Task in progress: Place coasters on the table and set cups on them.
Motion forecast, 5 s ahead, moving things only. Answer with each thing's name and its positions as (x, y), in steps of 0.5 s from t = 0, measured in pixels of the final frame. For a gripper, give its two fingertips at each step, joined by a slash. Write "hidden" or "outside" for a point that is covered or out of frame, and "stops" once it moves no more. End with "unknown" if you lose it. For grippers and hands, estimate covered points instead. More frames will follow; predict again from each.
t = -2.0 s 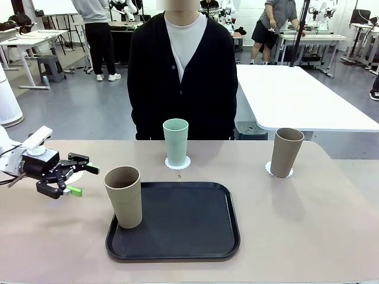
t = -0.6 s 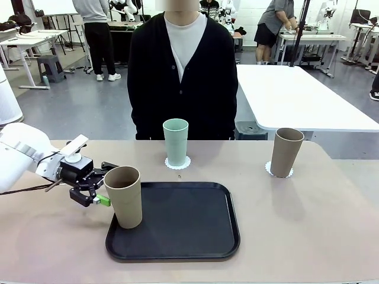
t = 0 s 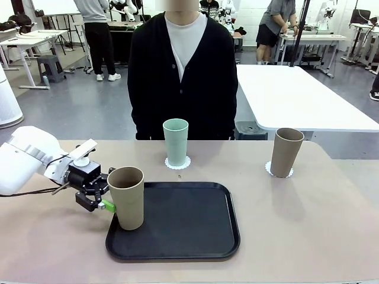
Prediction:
brown plastic cup: (127, 197) (126, 199) (126, 199) (127, 199) (121, 184) (101, 150) (71, 112) (53, 108) (36, 105) (25, 105) (34, 118)
robot's left gripper: (116, 210)/(135, 190) (114, 219)/(136, 200) (119, 222)/(141, 203) (134, 218)/(139, 214) (124, 221)/(143, 204) (98, 167)/(118, 149) (77, 136)/(95, 123) (78, 138)/(96, 124) (43, 117)/(57, 103) (29, 123)/(42, 111) (42, 138)/(53, 126)

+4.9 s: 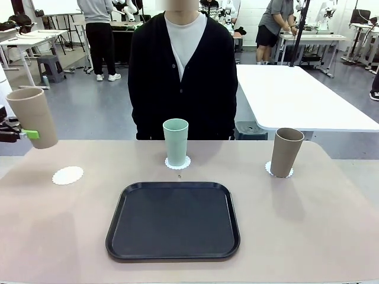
brown plastic cup: (33, 117) (39, 123) (42, 126) (49, 139) (50, 147) (53, 150) (57, 153) stops
robot's left gripper: (39, 135)/(51, 123) (46, 142)/(57, 130) (47, 144)/(58, 133) (55, 159)/(67, 146) (54, 164)/(65, 151) (59, 167)/(70, 154) (61, 169)/(72, 156) (62, 171)/(72, 158) (60, 171)/(72, 158) (59, 173)/(72, 159) (56, 174)/(70, 161)

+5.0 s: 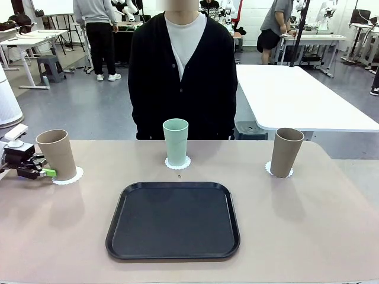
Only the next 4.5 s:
robot's left gripper: (56, 174)/(70, 161) (48, 176)/(62, 163) (14, 163)/(28, 146) (5, 160)/(15, 141) (4, 156)/(4, 141) (7, 156)/(7, 141) (10, 150)/(7, 140) outside outside outside

